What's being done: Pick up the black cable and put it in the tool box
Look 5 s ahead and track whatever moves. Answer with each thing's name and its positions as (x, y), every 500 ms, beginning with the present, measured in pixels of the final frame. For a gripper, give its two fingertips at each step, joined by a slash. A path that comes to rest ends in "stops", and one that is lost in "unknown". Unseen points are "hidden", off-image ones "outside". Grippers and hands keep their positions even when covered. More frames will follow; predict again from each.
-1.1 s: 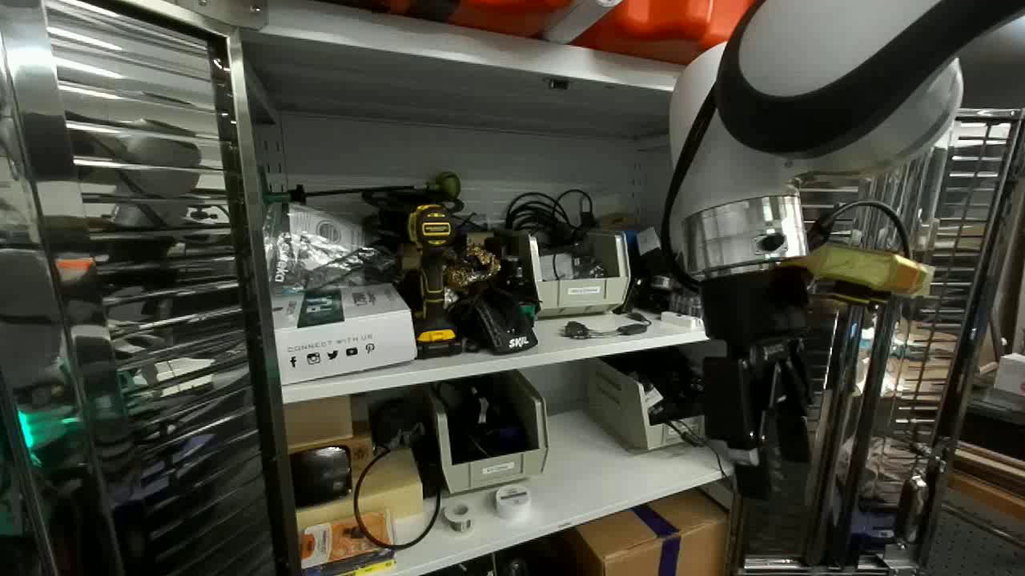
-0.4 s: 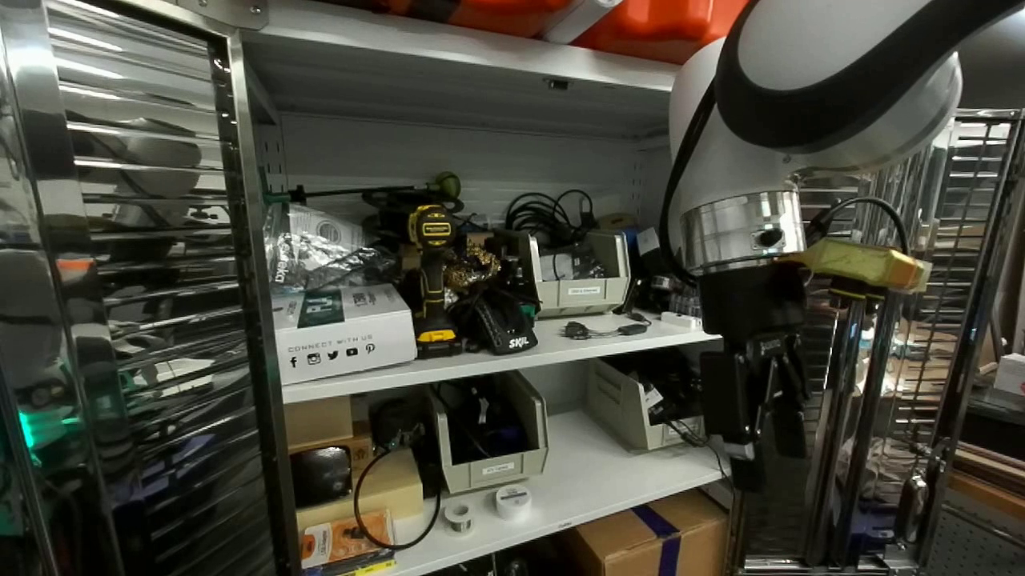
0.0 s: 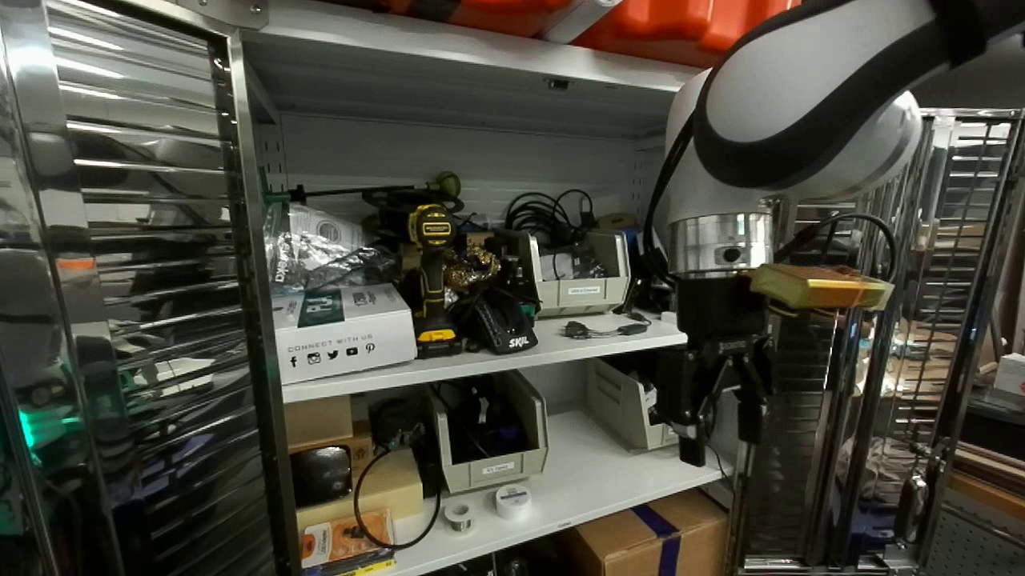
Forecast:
black cable: (607, 328) (607, 328) (607, 328) (607, 328) (607, 328) (605, 330) (602, 338) (598, 312) (594, 286) hidden hidden
gripper: (746, 441)/(693, 462) (682, 376)/(624, 381) (654, 325)/(601, 322) (663, 319)/(614, 314) (663, 337)/(617, 330) (648, 337)/(619, 331) (633, 337)/(616, 334) (614, 317)/(595, 314) (628, 260)/(609, 257) (627, 245)/(612, 238) (594, 231)/(582, 221)

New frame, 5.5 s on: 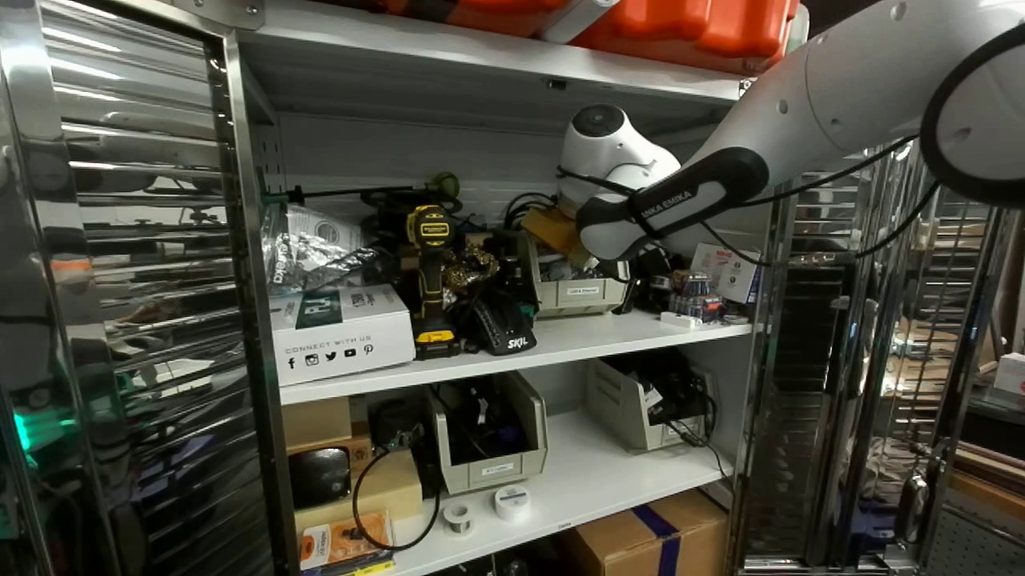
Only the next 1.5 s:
gripper: (578, 257)/(564, 247) (563, 251)/(528, 231) (554, 248)/(513, 227) (622, 266)/(569, 255)

